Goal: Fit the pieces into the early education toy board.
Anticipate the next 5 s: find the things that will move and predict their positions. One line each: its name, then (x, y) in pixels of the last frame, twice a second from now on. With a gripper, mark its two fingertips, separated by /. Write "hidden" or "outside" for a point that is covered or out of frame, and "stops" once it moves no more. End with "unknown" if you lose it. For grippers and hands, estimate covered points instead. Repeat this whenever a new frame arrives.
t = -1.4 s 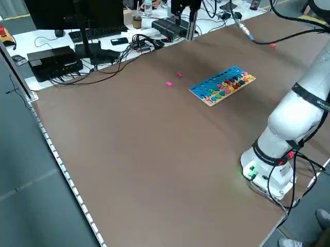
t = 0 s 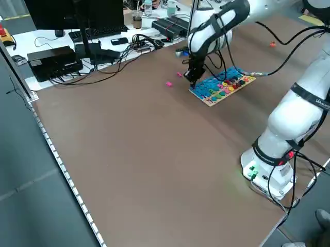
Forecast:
blue number puzzle board: (222, 85) (222, 85) (222, 85) (222, 85) (224, 84) (229, 82) (234, 79) (238, 77) (241, 75) (242, 73) (244, 70)
black robot gripper: (192, 87)/(194, 87) (194, 94)/(196, 93) (196, 100)/(197, 100) (197, 100)/(199, 99) (200, 98)/(202, 98) (207, 95)/(208, 94) (213, 92)/(214, 92) (218, 91)/(220, 90) (221, 88)/(222, 88) (222, 85)/(223, 85) (223, 82)/(224, 81)

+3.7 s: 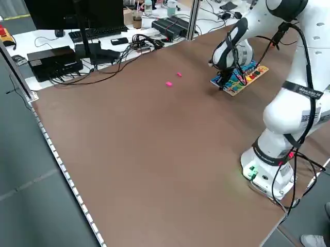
blue number puzzle board: (240, 77) (241, 74) (243, 72) (244, 70) (246, 69) stops
black robot gripper: (220, 90)/(222, 90) (221, 87)/(223, 86) (222, 84)/(224, 83) (223, 81)/(225, 81) (225, 80)/(227, 79) (227, 78)/(229, 78) (221, 74)/(223, 73) (215, 70)/(217, 69) (205, 65)/(209, 64) (189, 61)/(199, 57) (184, 63)/(193, 58)

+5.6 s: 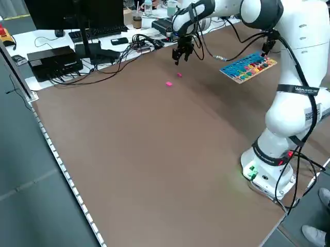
small pink puzzle piece: (179, 75) (179, 75) (179, 75) (179, 75) (179, 75) (180, 76) (180, 76) (180, 76) (180, 76) (180, 76) (191, 74)
black robot gripper: (177, 65)/(186, 61) (177, 68)/(186, 64) (176, 72)/(186, 68) (177, 74)/(186, 70) (177, 76)/(186, 72) (177, 78)/(185, 74) (178, 78)/(185, 75) (179, 78)/(184, 76) (179, 78)/(183, 76) (180, 78)/(183, 77) (191, 76)/(193, 75)

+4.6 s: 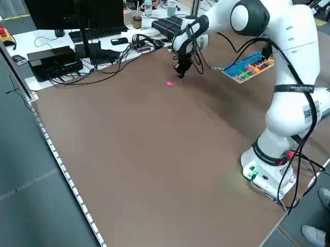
small pink puzzle piece: (180, 76) (193, 74) (206, 72) (218, 70) (225, 71) (232, 72) stops
black robot gripper: (180, 78)/(183, 77) (194, 76)/(196, 75) (207, 74)/(209, 73) (218, 72)/(221, 71) (225, 73)/(228, 72) (232, 74)/(235, 73) stops

